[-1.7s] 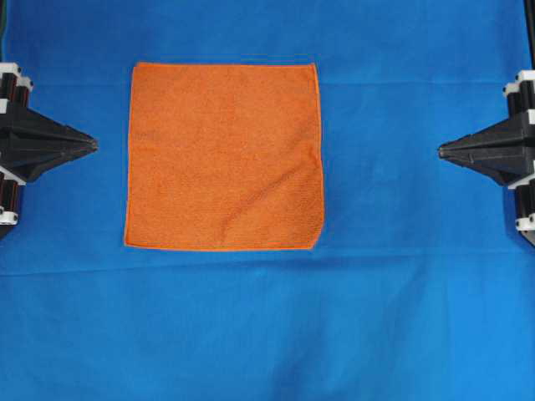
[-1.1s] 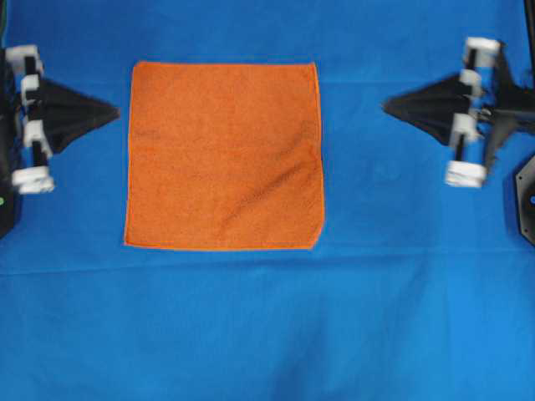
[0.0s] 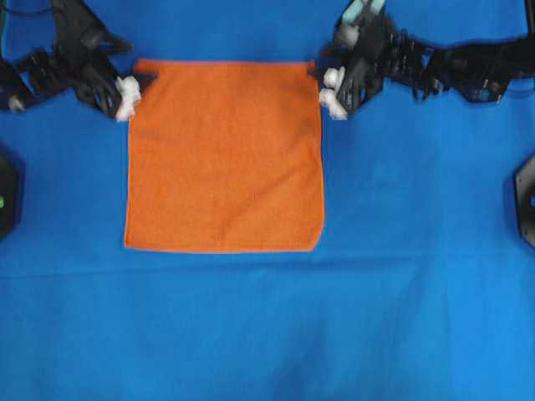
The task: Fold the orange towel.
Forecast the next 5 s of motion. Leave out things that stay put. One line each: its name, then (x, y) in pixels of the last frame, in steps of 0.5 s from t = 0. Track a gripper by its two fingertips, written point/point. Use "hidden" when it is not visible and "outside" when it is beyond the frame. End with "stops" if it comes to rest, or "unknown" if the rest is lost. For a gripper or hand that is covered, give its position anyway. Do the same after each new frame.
orange towel: (224, 156) (224, 155) (224, 154) (224, 153) (223, 167) (223, 185) (221, 197) stops
robot's left gripper: (132, 43)/(162, 78) (147, 59)/(154, 66) (155, 67)/(157, 69) (154, 63)/(156, 66) (152, 85)/(154, 88) (140, 159)/(140, 162) (137, 212)/(137, 216) (135, 224)/(135, 227) (137, 207)/(134, 246) (134, 169)/(134, 220) (125, 137)/(131, 186)
robot's right gripper: (302, 80)/(324, 48) (308, 69)/(315, 59) (306, 70)/(313, 59) (306, 62)/(314, 51) (301, 82)/(308, 70) (308, 160)/(312, 147) (310, 216)/(312, 202) (313, 228)/(315, 214) (310, 251)/(315, 209) (309, 218)/(317, 173) (311, 176)/(324, 133)

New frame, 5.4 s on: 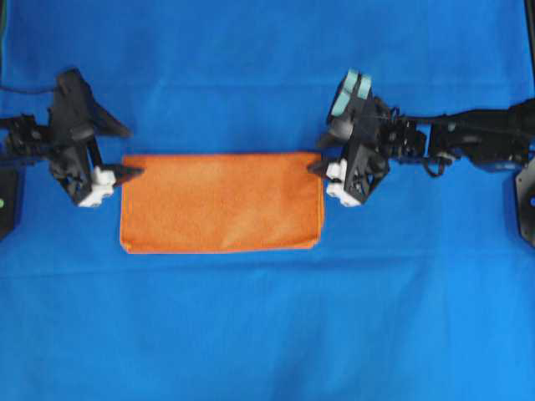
orange towel: (222, 201) (222, 198) (222, 197) (224, 184) (229, 163) (241, 142) (277, 123) (306, 122) (337, 127) (343, 131) (312, 136)
robot's left gripper: (133, 129)/(145, 171) (140, 150)/(142, 158) (140, 153)/(141, 157) (128, 140)/(129, 144) (115, 136)/(116, 142) (145, 168)/(145, 173) (253, 205)/(253, 211) (323, 212)/(322, 218) (379, 218)/(379, 224) (347, 221)/(346, 227) (287, 229)/(287, 234)
robot's right gripper: (305, 176)/(319, 136) (308, 164)/(314, 148) (308, 164)/(313, 151) (316, 148)/(321, 133) (319, 148)/(324, 131) (320, 97)/(327, 82) (301, 28)/(309, 13) (282, 11)/outside (337, 17)/(346, 2) (333, 25)/(342, 11) (286, 39)/(293, 25)

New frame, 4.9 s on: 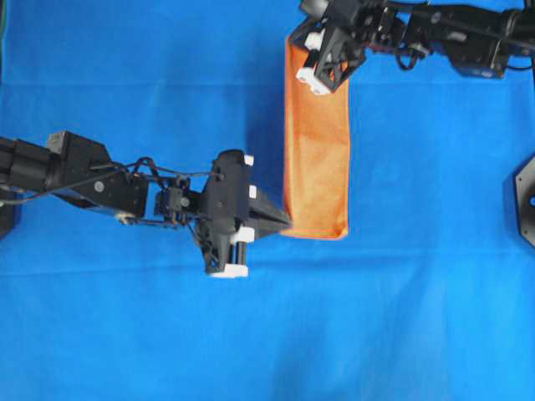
orange towel: (316, 138) (301, 130) (296, 129) (296, 129) (296, 129) (296, 129) (296, 129) (296, 129) (295, 128) (294, 126) (293, 132)
robot's left gripper: (293, 228)/(292, 233) (289, 227)/(286, 257) (297, 210)/(292, 251) (246, 120)/(248, 165) (161, 90)/(167, 136) (158, 92)/(164, 137) (190, 71)/(200, 115) (260, 29)/(278, 72) (256, 26)/(276, 60) (269, 47)/(271, 50) (263, 48)/(265, 50)
robot's right gripper: (288, 39)/(295, 25) (285, 37)/(299, 11) (282, 44)/(301, 3) (324, 67)/(343, 21) (390, 129)/(403, 81) (387, 134)/(399, 87) (378, 106)/(395, 61) (341, 72)/(362, 37) (334, 72)/(355, 42) (338, 64)/(346, 52) (331, 55)/(338, 43)

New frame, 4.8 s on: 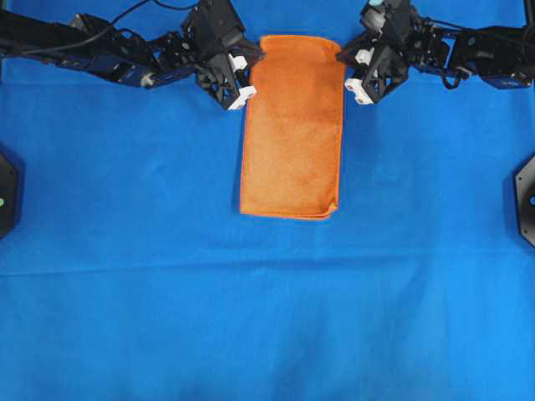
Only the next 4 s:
orange towel: (293, 127) (293, 139) (293, 151) (292, 168) stops
robot's left gripper: (265, 51)/(267, 54) (263, 45)/(264, 48) (255, 82)/(256, 86) (255, 155)/(255, 158) (251, 179)/(251, 182) (252, 165)/(253, 197) (238, 153)/(237, 198) (176, 143)/(174, 192) (101, 140)/(98, 190)
robot's right gripper: (335, 61)/(343, 49) (334, 55)/(342, 42) (338, 86)/(345, 71) (335, 157)/(338, 141) (331, 183)/(334, 168) (327, 194)/(335, 158) (341, 194)/(349, 146) (391, 184)/(396, 131) (437, 192)/(438, 138)

